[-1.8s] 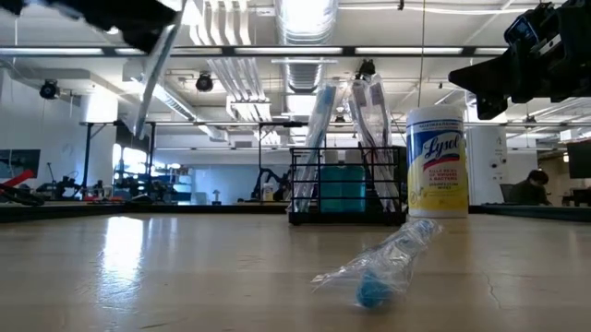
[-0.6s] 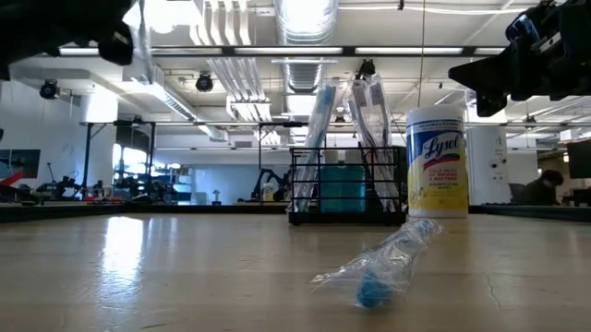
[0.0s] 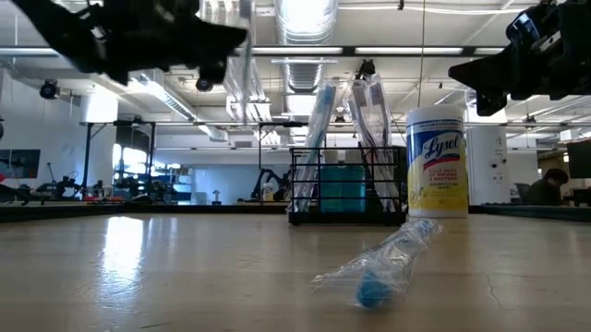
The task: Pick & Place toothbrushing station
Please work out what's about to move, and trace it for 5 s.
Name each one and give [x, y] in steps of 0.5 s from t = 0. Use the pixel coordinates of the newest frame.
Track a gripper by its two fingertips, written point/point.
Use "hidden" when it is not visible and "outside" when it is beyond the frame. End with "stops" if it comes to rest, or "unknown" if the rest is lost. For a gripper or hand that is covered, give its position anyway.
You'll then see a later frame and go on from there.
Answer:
wrapped gray toothbrush: [247, 52] [307, 75] [308, 99] [308, 123] [308, 133] [307, 138] [307, 144] stops
robot's left gripper: [246, 26]/[246, 26] [303, 42]/[303, 42] [311, 82]/[311, 82] [308, 105]/[308, 105] [302, 128]/[302, 128] [301, 133]/[301, 133] [301, 118]/[297, 110] [269, 92]/[262, 78] [208, 36]/[204, 30] [169, 35]/[168, 35] [160, 44]/[160, 43]
robot's right gripper: [449, 71]/[449, 71] [447, 81]/[447, 81] [445, 91]/[445, 91] [445, 91]/[445, 91] [444, 81]/[444, 81] stops

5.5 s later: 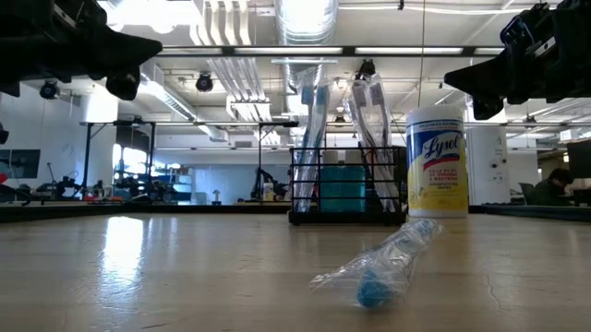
wrapped blue toothbrush: [385, 263] [385, 263] [385, 263] [385, 263] [385, 263] [377, 262] [354, 248] [325, 226] [281, 48] [260, 26] [260, 55]
robot's left gripper: [163, 54]/[163, 54] [157, 72]/[157, 72] [187, 47]/[186, 47] [289, 77]/[289, 75] [366, 175]/[394, 168] [376, 229]/[416, 236] [356, 253]/[372, 264] [353, 238]/[354, 239] outside outside [267, 28]/[267, 28]

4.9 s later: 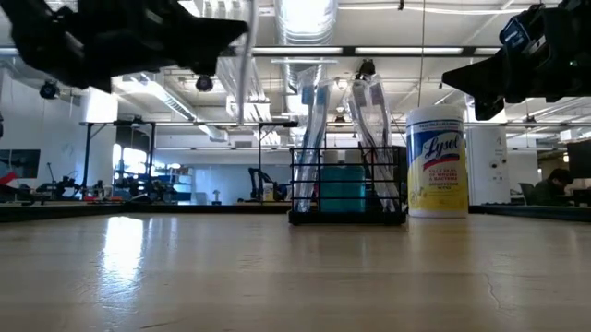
wrapped blue toothbrush: [249, 48] [301, 82] [313, 95] [314, 101] [312, 125] [305, 143] [306, 144] [313, 144] stops
robot's left gripper: [245, 21]/[245, 21] [309, 48]/[309, 48] [314, 68]/[314, 68] [313, 77]/[313, 77] [313, 109]/[313, 109] [301, 136]/[301, 136] [300, 121]/[298, 119] [255, 71]/[246, 63] [159, 40]/[158, 39] [136, 64]/[136, 64] [140, 79]/[140, 79]
robot's right gripper: [442, 77]/[442, 77] [442, 78]/[442, 78] [442, 78]/[442, 78] [442, 78]/[442, 78] [442, 78]/[442, 78] [442, 78]/[442, 78] [442, 78]/[442, 78] [442, 78]/[442, 78] [443, 85]/[443, 85] [449, 63]/[449, 63] [453, 61]/[453, 61]

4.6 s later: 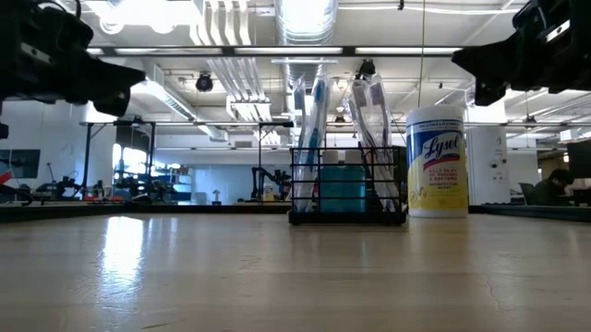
robot's left gripper: [136, 74]/[136, 74] [137, 77]/[137, 77] [130, 90]/[129, 90] [119, 83]/[119, 83] [123, 75]/[123, 75] [126, 83]/[126, 82] stops

